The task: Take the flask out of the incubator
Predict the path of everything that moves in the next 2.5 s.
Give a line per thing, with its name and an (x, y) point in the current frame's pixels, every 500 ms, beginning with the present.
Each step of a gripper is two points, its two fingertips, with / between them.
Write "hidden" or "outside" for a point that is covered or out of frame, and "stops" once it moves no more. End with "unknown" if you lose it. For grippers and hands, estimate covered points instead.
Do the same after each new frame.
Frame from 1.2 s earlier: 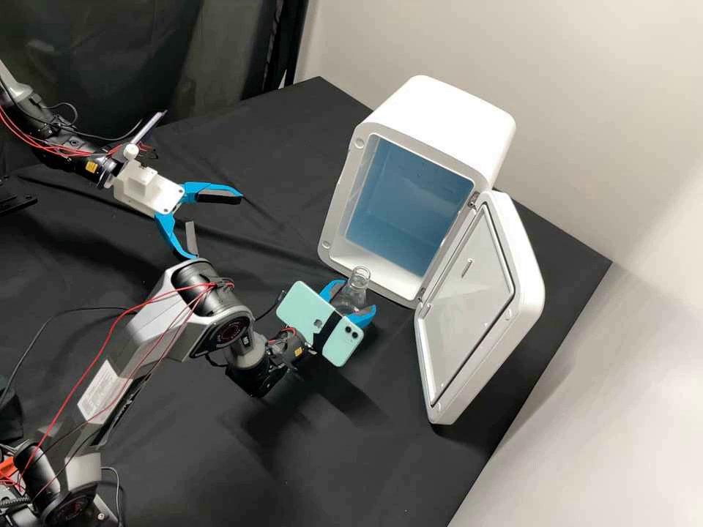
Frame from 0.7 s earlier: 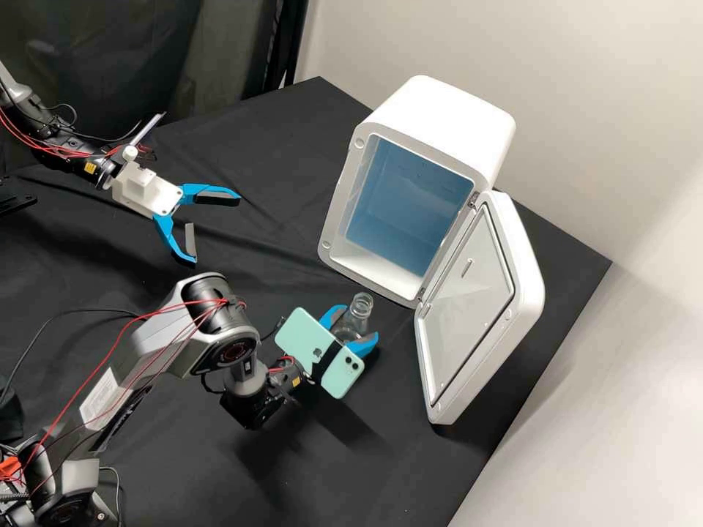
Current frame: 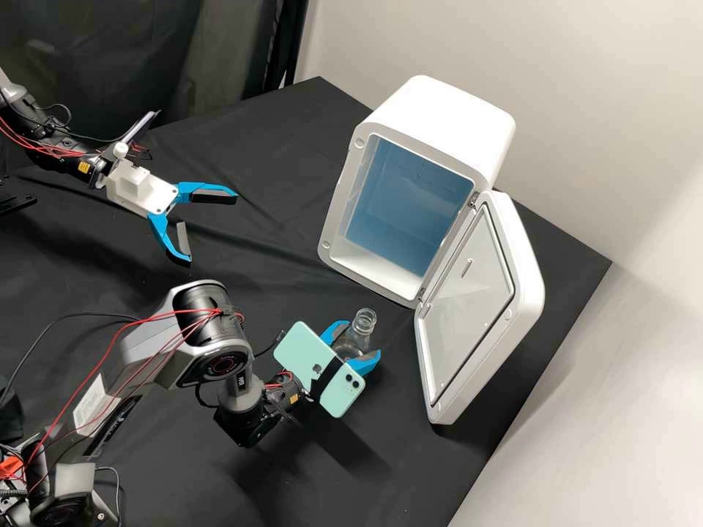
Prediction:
clear glass flask: (354, 339) (346, 342) (340, 341) stops
left gripper: (237, 198)/(191, 262) (236, 193)/(189, 260) (231, 189)/(176, 256) (229, 194)/(171, 256) (224, 228)/(163, 283) (220, 244)/(154, 295)
right gripper: (350, 323)/(380, 351) (342, 324)/(372, 353) (336, 323)/(368, 352) stops

